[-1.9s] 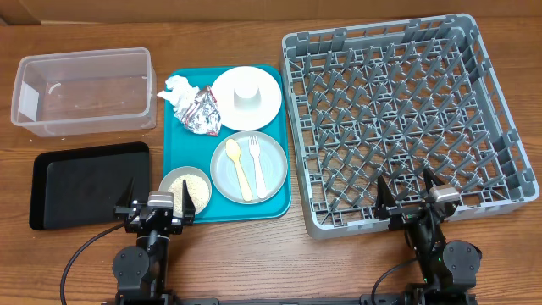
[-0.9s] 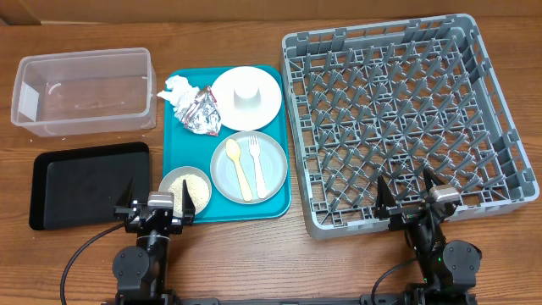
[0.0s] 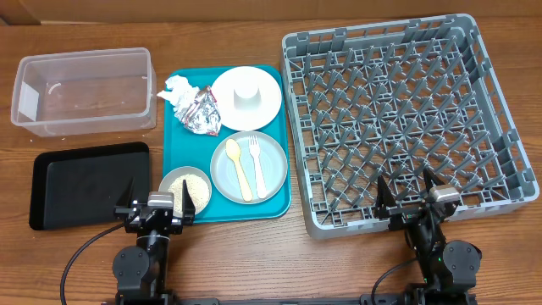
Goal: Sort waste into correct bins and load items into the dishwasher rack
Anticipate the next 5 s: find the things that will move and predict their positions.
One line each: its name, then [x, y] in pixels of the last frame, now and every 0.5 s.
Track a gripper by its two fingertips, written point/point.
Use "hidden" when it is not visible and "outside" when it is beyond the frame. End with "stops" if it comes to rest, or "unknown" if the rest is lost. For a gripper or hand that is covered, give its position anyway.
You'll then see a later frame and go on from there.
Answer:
robot's right gripper: [380, 177]/[424, 169] [380, 177]/[424, 169] [380, 177]/[424, 169] [380, 177]/[424, 169] [380, 177]/[424, 170] [365, 186]/[403, 171] [382, 177]/[420, 158] [359, 110]/[390, 119] [264, 154]/[305, 142] [240, 148]/[275, 143] [253, 164]/[274, 161]

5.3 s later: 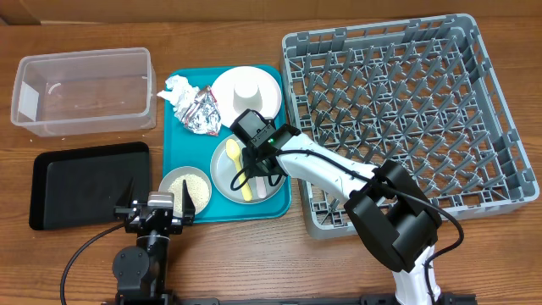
white plastic fork: [257, 167] [259, 168] [257, 158] [268, 131] [299, 123] [305, 131] stops
yellow plastic spoon: [239, 169] [239, 170] [239, 172] [239, 173] [239, 173] [239, 173] [239, 173] [242, 173] [245, 168] [261, 134] [281, 112]
robot's right gripper: [252, 166]/[270, 164] [256, 166]/[261, 166] [257, 158]/[261, 157] [266, 131]/[270, 131] [307, 109]/[310, 108] [275, 118]/[298, 114] [233, 163]/[254, 155] [239, 172]/[252, 166] [249, 174]/[255, 172] [248, 134]/[254, 132] [308, 100]/[314, 98]

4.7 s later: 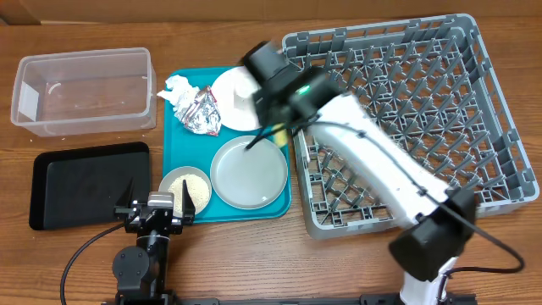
yellow plastic spoon: [272, 114] [286, 111] [301, 109] hidden hidden hidden hidden hidden [307, 108] stops
white cup: [246, 94] [246, 94] [246, 94] hidden hidden hidden hidden hidden hidden [293, 75] [419, 91]
robot's right gripper: [280, 103]/[286, 102] [300, 116]/[318, 111] [268, 85]/[285, 81] [236, 79]/[262, 71] [230, 91]/[264, 76] [231, 95]/[260, 81] [234, 95]/[257, 83] [236, 93]/[255, 83] [244, 92]/[264, 83] [288, 64]/[315, 57] [417, 70]/[445, 76]

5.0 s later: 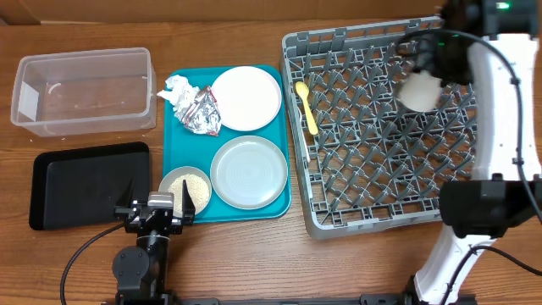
white cup: [419, 91] [428, 108] [419, 125] hidden hidden [416, 134] stops
robot's right gripper: [417, 70]/[445, 76] [424, 89]/[450, 96] [413, 110]/[438, 116] [415, 99]/[450, 110] [336, 90]/[370, 87] [261, 148]/[284, 137] [257, 206]/[269, 189] [242, 210]/[250, 192] [242, 214]/[249, 199] [249, 211]/[252, 203] [254, 206]/[255, 205]

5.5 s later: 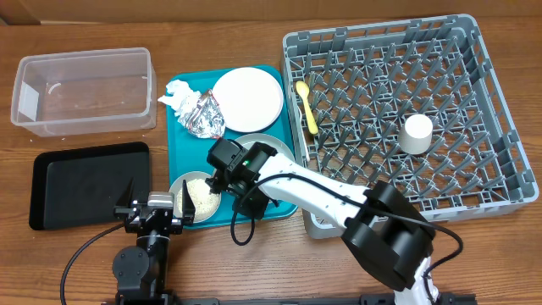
grey plate: [258, 169] [254, 163] [241, 143] [319, 78] [371, 78] [390, 75] [402, 66] [415, 58] [390, 65] [386, 72] [388, 77]
robot's right gripper: [255, 204]/[255, 204] [253, 199]/[253, 198] [239, 187]/[239, 187] [294, 115]/[295, 115] [374, 103]/[374, 103] [370, 108]/[370, 108] [394, 94]/[395, 94] [412, 86]/[412, 86] [391, 93]/[391, 93] [387, 98]/[387, 98] [390, 100]/[391, 99]

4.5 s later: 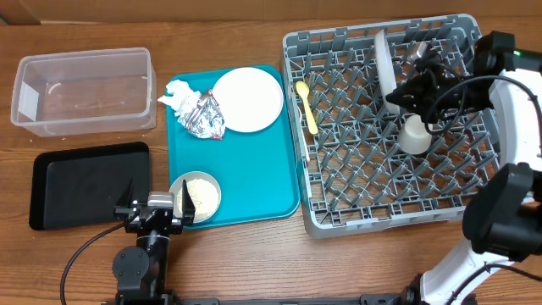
grey plate: [386, 72] [388, 77] [391, 83] stops
pinkish white plate: [248, 100] [248, 100] [248, 100] [248, 100] [248, 100] [248, 100] [248, 100] [248, 99] [251, 99] [252, 84] [252, 60]
crumpled foil: [205, 116] [205, 116] [205, 116] [205, 116] [205, 116] [205, 116] [205, 115] [205, 115] [205, 114] [214, 108] [221, 99]
robot's right gripper: [387, 98]/[387, 98] [390, 100]/[391, 99] [396, 99]/[403, 86] [372, 56]/[378, 47] [244, 91]/[263, 73] [249, 137]/[260, 121] [254, 135]/[258, 122] [256, 130]/[256, 128] [253, 131]/[253, 131] [254, 121]/[254, 121] [250, 101]/[250, 101]

